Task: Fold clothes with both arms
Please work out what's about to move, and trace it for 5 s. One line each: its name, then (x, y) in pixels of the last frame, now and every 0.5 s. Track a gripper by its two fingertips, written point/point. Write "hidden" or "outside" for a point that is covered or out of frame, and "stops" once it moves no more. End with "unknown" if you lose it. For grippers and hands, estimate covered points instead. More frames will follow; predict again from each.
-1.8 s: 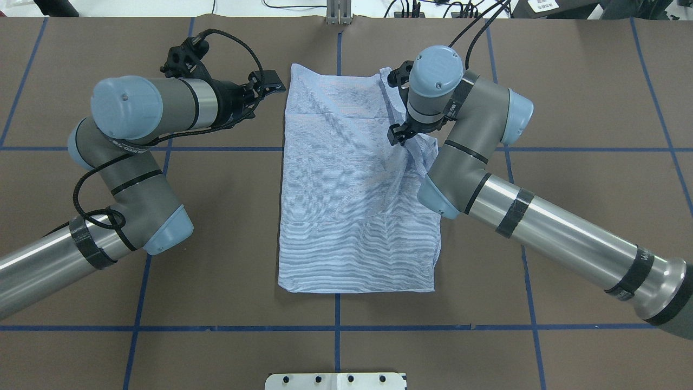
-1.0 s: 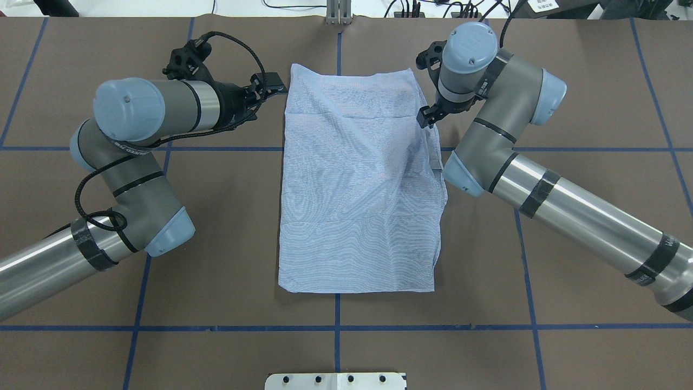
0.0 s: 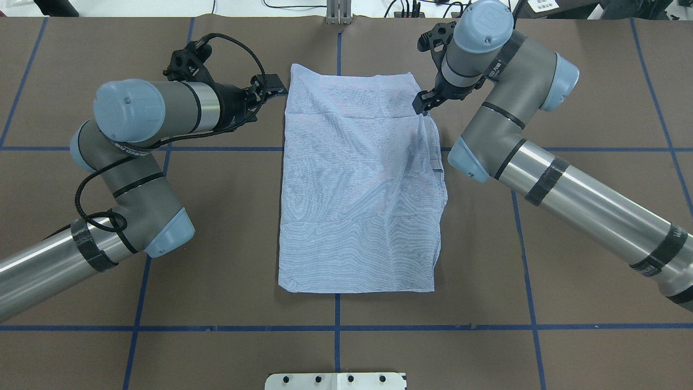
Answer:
robot's left gripper: (256, 115)/(284, 91) (256, 115)/(285, 92) (257, 116)/(285, 93) (258, 118)/(286, 95) (258, 119)/(286, 95) (261, 149)/(291, 126) (271, 245)/(302, 221) (275, 293)/(306, 267) (273, 296)/(302, 273) (276, 298)/(303, 277) (280, 298)/(303, 279)
robot's right gripper: (424, 113)/(458, 99) (410, 139)/(443, 127) (422, 156)/(455, 145) (433, 152)/(466, 141) (438, 149)/(471, 139) (451, 161)/(486, 152) (448, 173)/(486, 172) (437, 185)/(476, 188) (434, 190)/(473, 192) stops

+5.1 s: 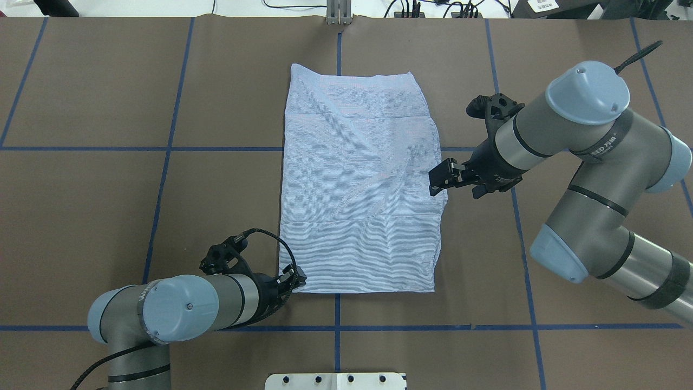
robot's left gripper: (281, 298)/(303, 280) (286, 295)/(302, 282) (290, 290)/(297, 284) (280, 294)/(300, 278) (274, 298)/(301, 276) (277, 293)/(300, 275) (281, 290)/(300, 275) (282, 288)/(300, 274) (284, 288)/(301, 274) (286, 286)/(301, 274) (294, 278)/(295, 277)

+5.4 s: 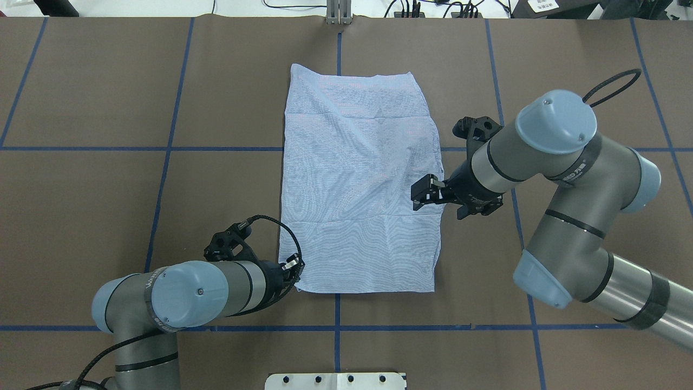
robot's right gripper: (416, 207)/(456, 215) (394, 234)/(434, 249) (392, 267)/(432, 285) (394, 280)/(434, 297) (394, 282)/(434, 298) (393, 280)/(432, 296) (391, 279)/(430, 295) (393, 279)/(432, 295) (395, 279)/(434, 295) (397, 280)/(431, 294) (408, 286)/(416, 289)

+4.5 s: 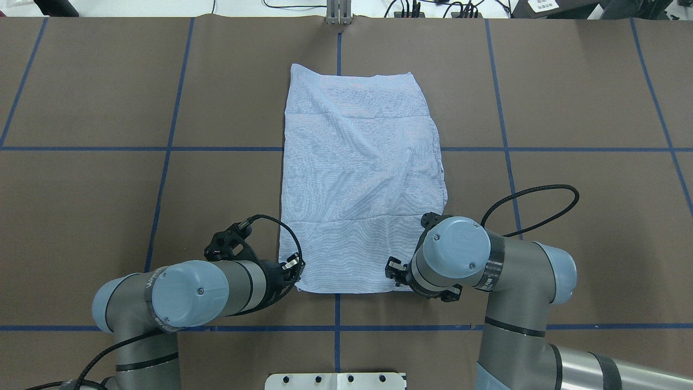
light blue striped shirt: (361, 184) (361, 184) (361, 184) (359, 189) (351, 211) (345, 224) (342, 227) (336, 257) (331, 277) (328, 260) (332, 235)
robot's left gripper: (296, 276)/(297, 276) (296, 276)/(296, 275) (296, 276)/(296, 275) (295, 282)/(296, 281) (296, 324)/(297, 323) (298, 333)/(298, 332) (289, 323)/(290, 323) (281, 356)/(282, 355) (266, 389)/(267, 388) (255, 330)/(256, 329) (252, 278)/(253, 277)
robot's right gripper: (398, 281)/(430, 294) (409, 286)/(414, 288) (409, 280)/(410, 281) (408, 279)/(409, 280) (410, 302)/(412, 303) (408, 309)/(410, 309) (408, 291)/(410, 292) (407, 324)/(408, 325) (405, 353)/(407, 354) (404, 299)/(406, 300) (395, 228)/(396, 229)

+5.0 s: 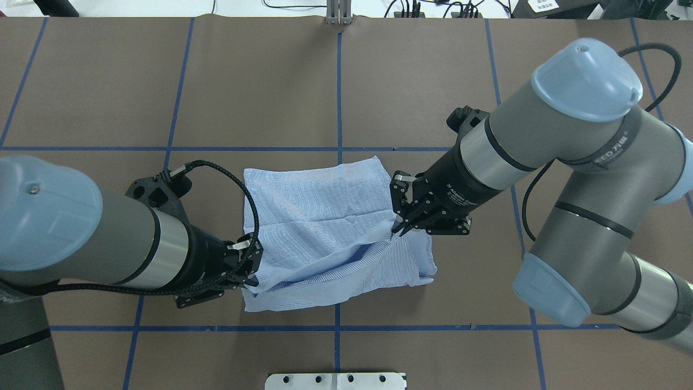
light blue striped shirt: (332, 236) (328, 227) (326, 219) (325, 212) (323, 199) (325, 193) (327, 187) stops
robot's left gripper: (252, 282)/(253, 281) (243, 235)/(244, 234) (254, 199)/(255, 198) (256, 167)/(257, 166) (262, 153)/(263, 153) (273, 142)/(274, 141) (278, 130)/(279, 129) (265, 121)/(283, 108) (257, 134)/(290, 110) (264, 173)/(297, 151) (260, 187)/(294, 166)
robot's right gripper: (396, 232)/(398, 233) (381, 200)/(383, 201) (370, 181)/(372, 182) (368, 163)/(370, 164) (368, 155)/(369, 156) (367, 153)/(369, 154) (370, 150)/(371, 151) (367, 133)/(385, 146) (350, 146)/(385, 168) (342, 190)/(377, 209) (355, 213)/(391, 231)

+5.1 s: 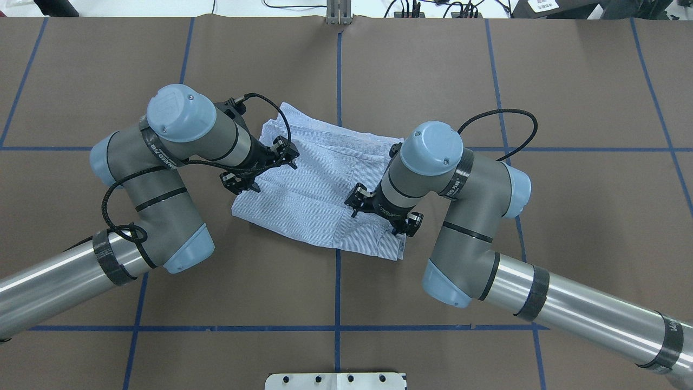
robot's left gripper: (260, 187)/(293, 166) (261, 184)/(294, 163) (236, 152)/(270, 129) (157, 91)/(195, 78) (45, 66)/(90, 67) outside outside outside outside outside outside
robot's right gripper: (356, 215)/(391, 232) (355, 205)/(391, 224) (378, 168)/(416, 186) (452, 123)/(495, 131) (575, 109)/(619, 104) (678, 124)/outside outside outside outside outside outside

